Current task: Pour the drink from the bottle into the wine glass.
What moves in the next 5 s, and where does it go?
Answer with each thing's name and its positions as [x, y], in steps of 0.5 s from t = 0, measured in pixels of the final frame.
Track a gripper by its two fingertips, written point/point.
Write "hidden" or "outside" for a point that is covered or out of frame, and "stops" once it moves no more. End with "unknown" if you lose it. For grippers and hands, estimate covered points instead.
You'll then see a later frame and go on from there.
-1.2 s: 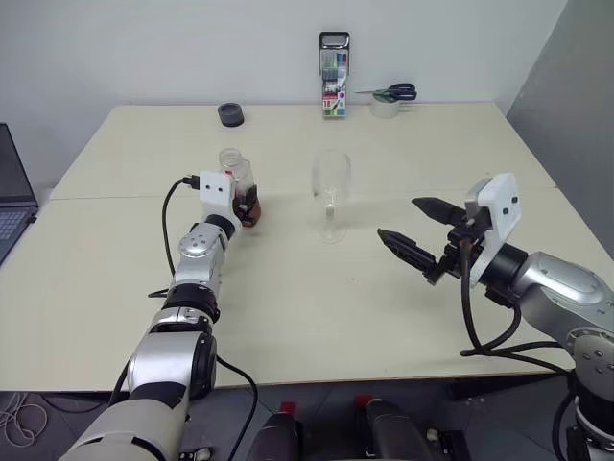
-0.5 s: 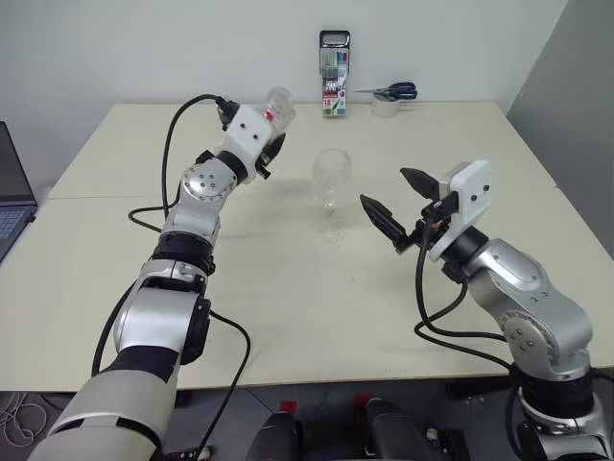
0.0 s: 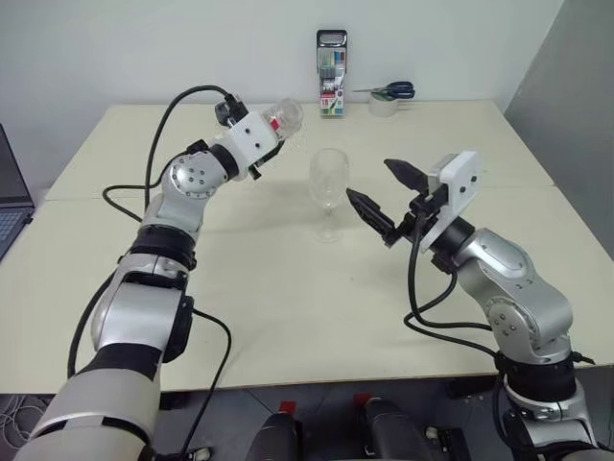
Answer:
clear plastic drink bottle: [262, 134] [260, 135] [263, 126] [269, 123] [273, 120] [277, 118] [276, 114] [272, 112] [271, 109] stops
left gripper: [259, 118]/[285, 140] [258, 117]/[277, 145] [275, 104]/[280, 135] [284, 103]/[283, 134] [291, 101]/[286, 132] [293, 100]/[287, 130] [292, 97]/[285, 128] [288, 96]/[281, 127] [287, 94]/[280, 125] [288, 90]/[280, 121] [289, 90]/[281, 120]
right gripper: [345, 188]/[384, 160] [325, 190]/[362, 160] [325, 186]/[362, 158] [326, 184]/[364, 157] stops

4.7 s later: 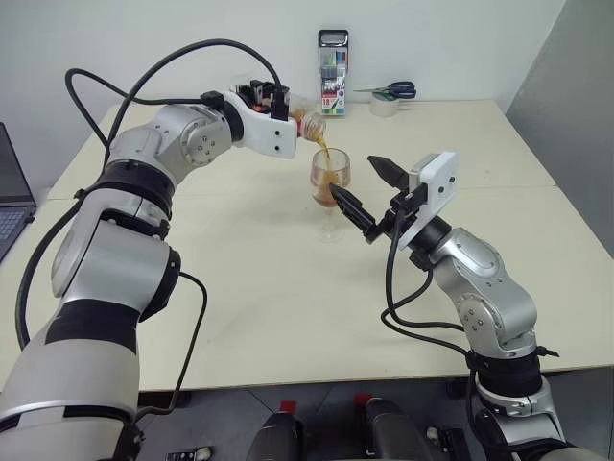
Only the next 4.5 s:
clear plastic drink bottle: [272, 105] [272, 106] [274, 104] [274, 95] [267, 79] [185, 149] [191, 189] [193, 196] [196, 202] [199, 204]
left gripper: [289, 88]/[281, 119] [290, 90]/[281, 121] [291, 88]/[282, 119] [281, 79]/[287, 109] [259, 66]/[286, 86] [171, 147]/[202, 147] [177, 184]/[206, 181] [177, 193]/[214, 190] [178, 202]/[221, 199] [178, 206]/[225, 205]
right gripper: [329, 183]/[367, 157] [330, 183]/[367, 157] [331, 184]/[367, 158] [329, 182]/[366, 154] [327, 190]/[363, 159] [335, 281]/[354, 233] [328, 273]/[347, 226] [325, 269]/[346, 223] [322, 265]/[344, 221] [321, 263]/[343, 220]

